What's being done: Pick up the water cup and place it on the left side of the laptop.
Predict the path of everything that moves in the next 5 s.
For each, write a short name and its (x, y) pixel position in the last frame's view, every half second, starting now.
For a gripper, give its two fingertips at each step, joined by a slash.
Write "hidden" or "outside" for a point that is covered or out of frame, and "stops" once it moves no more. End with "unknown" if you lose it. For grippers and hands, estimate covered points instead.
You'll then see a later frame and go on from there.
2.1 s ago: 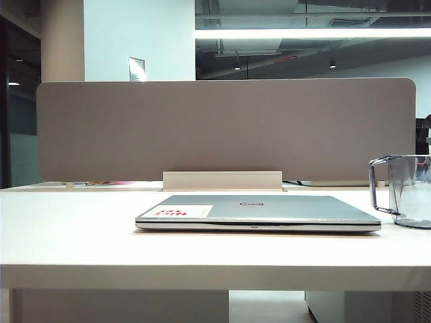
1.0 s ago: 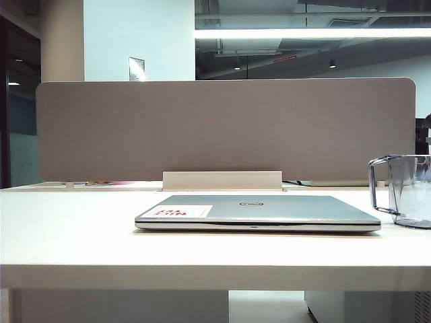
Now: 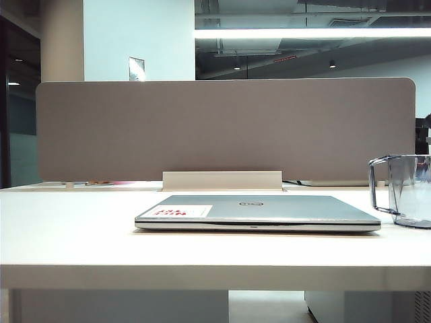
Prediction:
robot's left gripper: outside outside (175, 63)/(176, 62) (277, 115)/(279, 114) (333, 154)/(343, 151) (367, 175)/(380, 172) (366, 178)/(379, 176) (364, 182)/(377, 180) (369, 179)/(381, 177) (372, 177)/(385, 175) (356, 176)/(363, 175)

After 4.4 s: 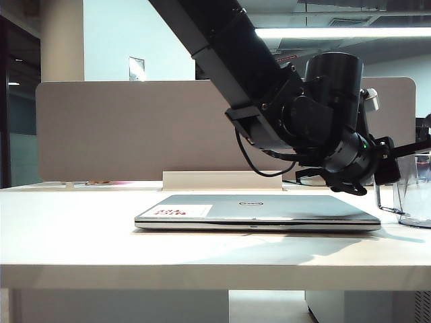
clear water cup with handle: (415, 190) (411, 190) (406, 190) (402, 190) (402, 190) (401, 190) (402, 190) (403, 190) (405, 190) (407, 190) (412, 190)
robot's left gripper: (372, 177)/(385, 174) (360, 176)/(368, 175) (355, 174)/(363, 173) (355, 173)/(364, 172) (358, 168)/(367, 167) (362, 166)/(371, 165) (357, 173)/(365, 172) (363, 170)/(371, 169) (372, 175)/(380, 174) (376, 187)/(384, 187) (380, 176)/(388, 175)

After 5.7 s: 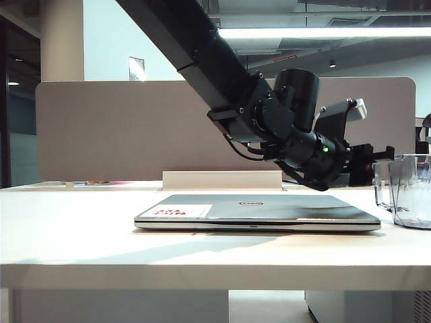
robot's left gripper: (359, 183)/(377, 182) (362, 171)/(380, 170) (367, 169)/(383, 168) (373, 168)/(376, 168) (376, 170)/(378, 169) (391, 156)/(393, 156) (406, 158)/(408, 157) (361, 177)/(363, 177) (354, 163)/(356, 162) (343, 171)/(345, 171) (343, 170)/(345, 170)

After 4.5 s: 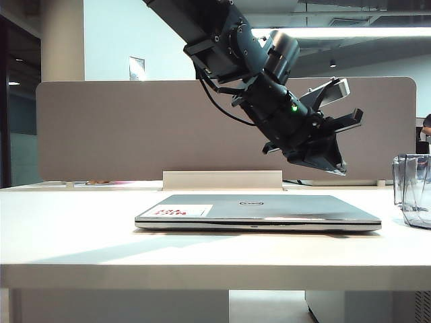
robot's left gripper: (343, 171)/(344, 171) (343, 170)/(345, 170) (335, 173)/(337, 173) (317, 173)/(319, 173) (314, 169)/(316, 169) (311, 176)/(312, 175) (309, 178)/(310, 178) (308, 178)/(310, 178) (308, 178)/(310, 178) (309, 178)/(310, 178) (322, 151)/(324, 151)

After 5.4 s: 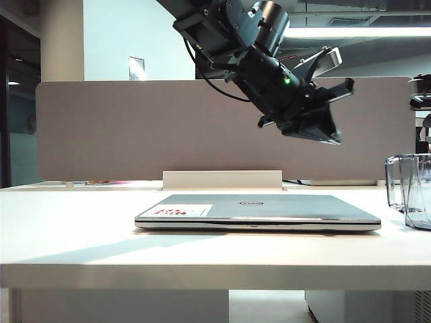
clear water cup with handle: (418, 190) (415, 191) (411, 192) (407, 192) (403, 191) (402, 190) (400, 186) (317, 122) (225, 117) (178, 119) (134, 106)
robot's left gripper: (337, 141)/(341, 140) (358, 161)/(373, 160) (366, 162)/(381, 161) (367, 172)/(382, 172) (373, 173)/(379, 173) (374, 173)/(377, 173) (376, 171)/(378, 171) (295, 121)/(296, 120) (214, 114)/(215, 114) (149, 125)/(151, 125) (120, 103)/(122, 103)
robot's right gripper: outside outside outside outside (429, 166)/(430, 166) (429, 166)/(430, 166) (415, 125)/(430, 126) outside outside outside (425, 91)/(426, 91)

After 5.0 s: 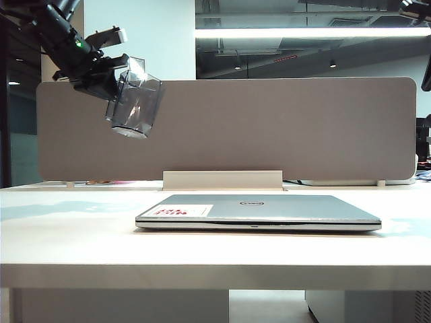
clear water cup with handle: (135, 105) (113, 135) (112, 162) (113, 178) (108, 186) stops
robot's left gripper: (121, 103)/(122, 103) (98, 124)/(99, 124) (91, 144)/(93, 144) (91, 174)/(93, 174) (85, 175)/(88, 174) (81, 177)/(91, 176) (73, 176)/(85, 176) (54, 173)/(68, 173) (46, 154)/(48, 154) (54, 171)/(56, 171) (41, 175)/(43, 175)
robot's right gripper: (425, 91)/(426, 91) (423, 92)/(424, 92) (421, 91)/(421, 91) (421, 91)/(421, 91) (421, 91)/(421, 91) (421, 91)/(421, 91) (421, 91)/(421, 91) (376, 68)/(376, 69) (358, 56)/(358, 56) (385, 33)/(386, 34) (409, 51)/(409, 52)

